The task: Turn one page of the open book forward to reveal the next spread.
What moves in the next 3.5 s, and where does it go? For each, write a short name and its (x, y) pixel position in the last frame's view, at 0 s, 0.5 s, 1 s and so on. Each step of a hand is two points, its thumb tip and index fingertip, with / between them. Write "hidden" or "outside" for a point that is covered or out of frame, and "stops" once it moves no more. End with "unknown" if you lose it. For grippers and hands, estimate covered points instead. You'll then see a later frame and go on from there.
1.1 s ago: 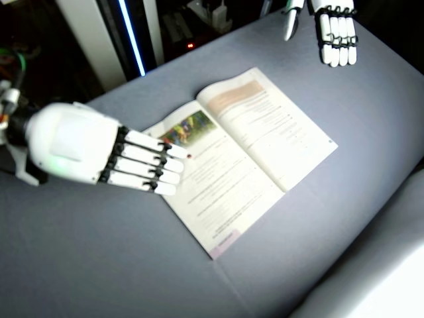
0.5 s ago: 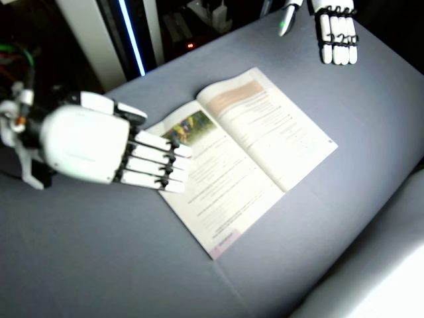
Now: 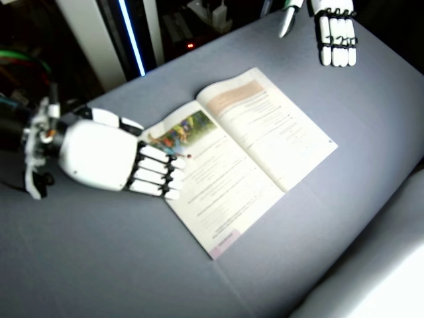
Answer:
printed book page: (205, 174) (218, 163) (231, 153) (246, 143) (264, 132) (270, 120) (264, 129) (264, 129)
left white robot hand: (144, 131)/(185, 164) (162, 121)/(202, 153) (179, 111)/(218, 142) (200, 91)/(235, 113) (224, 55)/(252, 57) (241, 14)/(268, 3) (225, 12)/(262, 9) (201, 28)/(260, 42)
right white robot hand: (280, 37)/(326, 65) (280, 37)/(326, 65) (280, 38)/(325, 65) (283, 37)/(329, 64) (289, 34)/(340, 60) (293, 32)/(346, 57) (293, 31)/(349, 55) (294, 26)/(352, 49)

